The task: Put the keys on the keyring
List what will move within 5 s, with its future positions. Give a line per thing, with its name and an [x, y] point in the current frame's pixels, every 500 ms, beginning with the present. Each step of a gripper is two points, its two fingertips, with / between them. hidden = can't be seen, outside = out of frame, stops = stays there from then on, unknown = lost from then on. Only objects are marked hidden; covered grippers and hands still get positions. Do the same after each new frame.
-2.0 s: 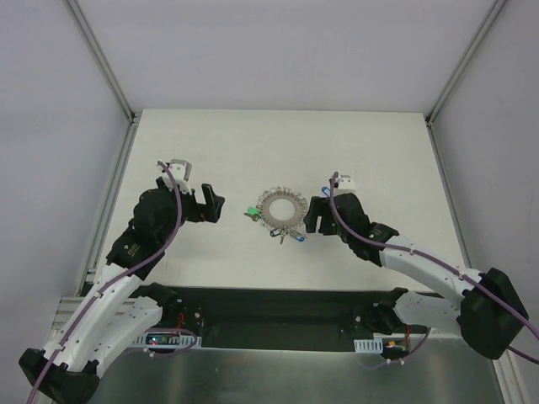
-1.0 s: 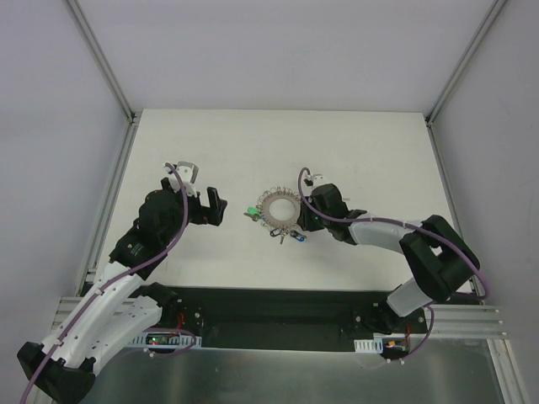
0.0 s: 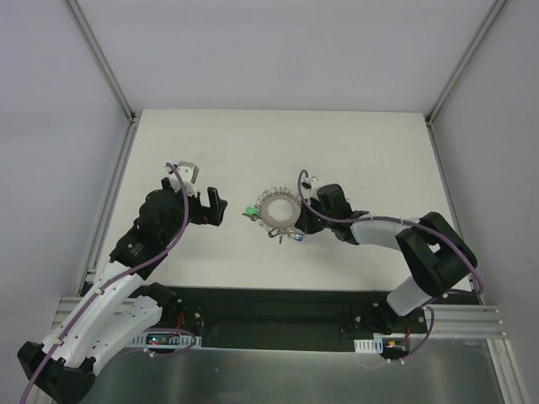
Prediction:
metal disc with keyrings and tagged keys: [280, 210] [286, 215] [293, 220] [298, 223] [303, 217] [299, 225] [294, 225] [290, 232] [272, 238] [275, 245] [279, 245]
robot's left gripper: [197, 192]/[226, 200] [209, 195]/[236, 207] [240, 190]/[257, 211] [273, 188]/[280, 205] [292, 200]/[294, 214] [296, 200]/[298, 211] [298, 207]/[298, 208] [289, 217]/[289, 217] [280, 226]/[280, 227] [280, 231]/[280, 231] [281, 232]/[281, 232]
robot's right gripper: [296, 224]/[296, 224] [292, 217]/[292, 217] [296, 202]/[296, 202] [302, 201]/[302, 201] [302, 204]/[302, 204] [301, 206]/[301, 206] [300, 207]/[300, 207] [301, 216]/[306, 211] [291, 224]/[294, 216] [282, 232]/[283, 225] [280, 232]/[280, 229]

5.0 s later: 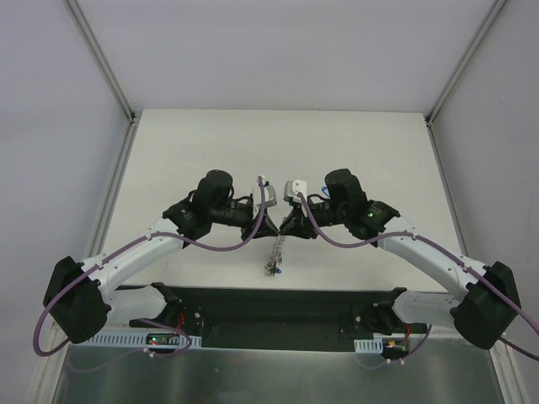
metal disc with keyrings and tagged keys: [279, 245] [277, 244] [283, 239] [281, 235] [283, 233] [283, 228] [280, 231] [281, 229] [279, 232] [280, 231] [273, 228]
robot's left gripper: [281, 232]/[281, 232] [279, 230]/[279, 231] [267, 208]/[273, 223] [274, 211]/[279, 224] [273, 206]/[276, 217] [277, 211]/[278, 222] [278, 209]/[280, 218] [280, 214]/[280, 216] [280, 213]/[280, 217] [280, 215]/[280, 216] [276, 212]/[276, 213]
robot's right gripper: [280, 232]/[280, 229] [278, 230]/[278, 230] [283, 228]/[283, 228] [285, 222]/[285, 222] [287, 221]/[287, 221] [287, 216]/[287, 216] [285, 216]/[285, 216] [283, 217]/[283, 217] [283, 215]/[283, 215] [283, 215]/[283, 215] [285, 221]/[288, 213]

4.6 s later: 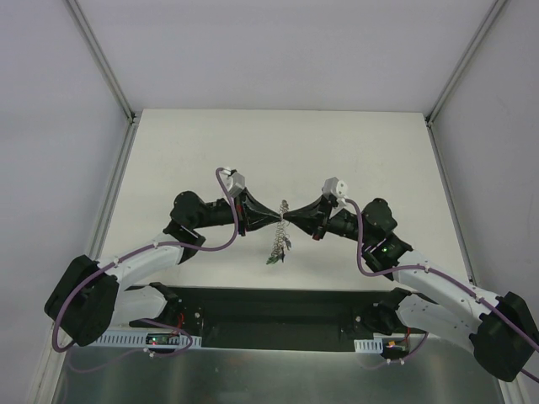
metal disc with keyrings and tagged keys: [280, 231] [270, 227] [255, 241] [254, 241] [252, 233] [253, 235] [252, 235] [251, 234] [249, 232] [256, 243] [258, 249]
key with blue tag: [334, 196] [334, 196] [334, 196] hidden [334, 196] [334, 196] [334, 196] [335, 196] [321, 206] [302, 220] [285, 238]
robot's left gripper: [280, 215]/[280, 216] [272, 213]/[272, 214] [259, 226]/[259, 227] [255, 228]/[255, 228] [253, 221]/[253, 222] [252, 220]/[252, 220] [252, 220]/[252, 220] [252, 219]/[252, 220] [250, 217]/[250, 218] [256, 229]/[256, 229] [260, 239]/[260, 240]
robot's right gripper: [283, 215]/[283, 215] [286, 221]/[289, 211] [286, 217]/[292, 206] [321, 198]/[332, 193] [333, 197]/[338, 195] [331, 197]/[335, 194] [333, 197]/[335, 195] [333, 197]/[333, 197] [321, 204]/[321, 204] [303, 216]/[303, 216] [287, 235]/[287, 235]

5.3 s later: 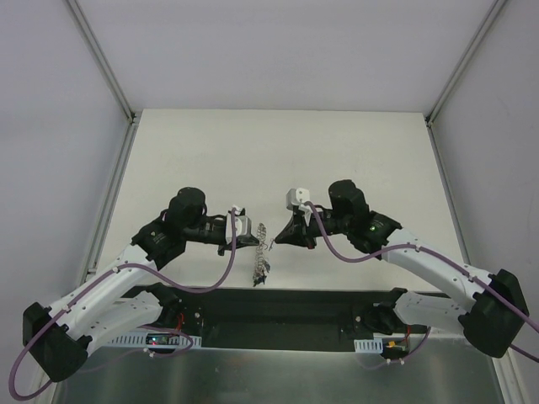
robot's left gripper: [261, 241]/[261, 242] [261, 242]/[261, 243] [262, 244]/[261, 245] [262, 245]/[262, 245] [266, 245]/[266, 245] [267, 246]/[267, 246] [268, 247]/[267, 247] [268, 246]/[268, 246] [268, 247]/[268, 247] stops

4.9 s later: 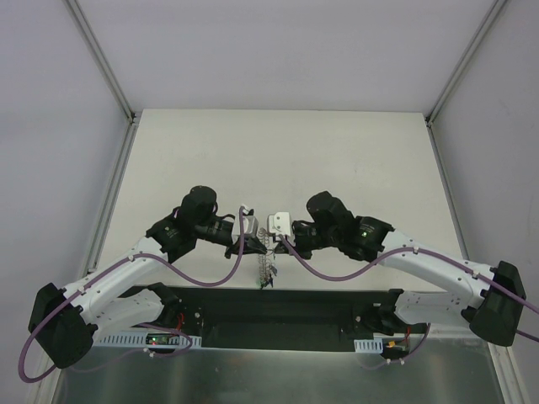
metal disc with keyrings and tagged keys: [265, 257] [267, 261] [262, 252] [258, 248] [257, 251] [257, 249] [257, 250] [256, 251] [257, 250] [258, 250] [262, 251]
key with blue tag: [274, 253] [270, 251] [300, 246] [311, 241] [306, 234] [306, 234] [306, 234] [306, 234] [306, 234] [304, 235] [296, 232]
robot's left gripper: [269, 250]/[269, 251] [269, 251]/[269, 252] [264, 241]/[264, 242] [258, 239]/[258, 240] [258, 240]/[258, 241] [258, 240]/[258, 241] [258, 240]/[258, 241] [258, 241]/[258, 241] stops
robot's right gripper: [274, 251]/[274, 251] [267, 247]/[267, 247] [298, 238]/[298, 238] [315, 243]/[315, 243] [299, 233]/[299, 232] [295, 230]/[298, 227] [295, 228]/[300, 222] [296, 227]/[300, 225] [297, 232]/[300, 230] [300, 231]/[300, 231] [303, 222]/[303, 222]

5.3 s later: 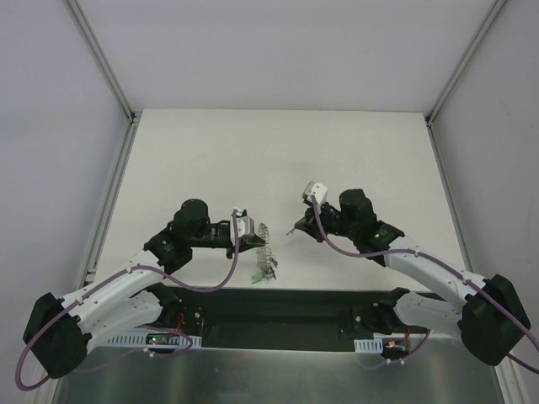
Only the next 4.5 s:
metal disc with keyrings and tagged keys: [264, 251] [269, 251] [270, 249] [267, 248] [269, 242] [274, 236] [273, 236] stops
key with blue tag: [291, 231] [288, 233] [281, 242] [286, 237] [304, 226] [322, 216] stops
robot's left gripper: [266, 242]/[266, 243] [268, 241]/[268, 241] [270, 237]/[270, 238] [270, 238]/[270, 239] [286, 220]/[286, 220] [297, 216]/[297, 216] [299, 219]/[299, 220] [296, 222]/[298, 223] [294, 219]/[294, 220] [286, 218]/[289, 220]
robot's right gripper: [295, 225]/[295, 225] [287, 229]/[287, 229] [281, 238]/[281, 238] [284, 233]/[284, 233] [312, 211]/[312, 211] [324, 209]/[324, 209] [324, 211]/[324, 211] stops

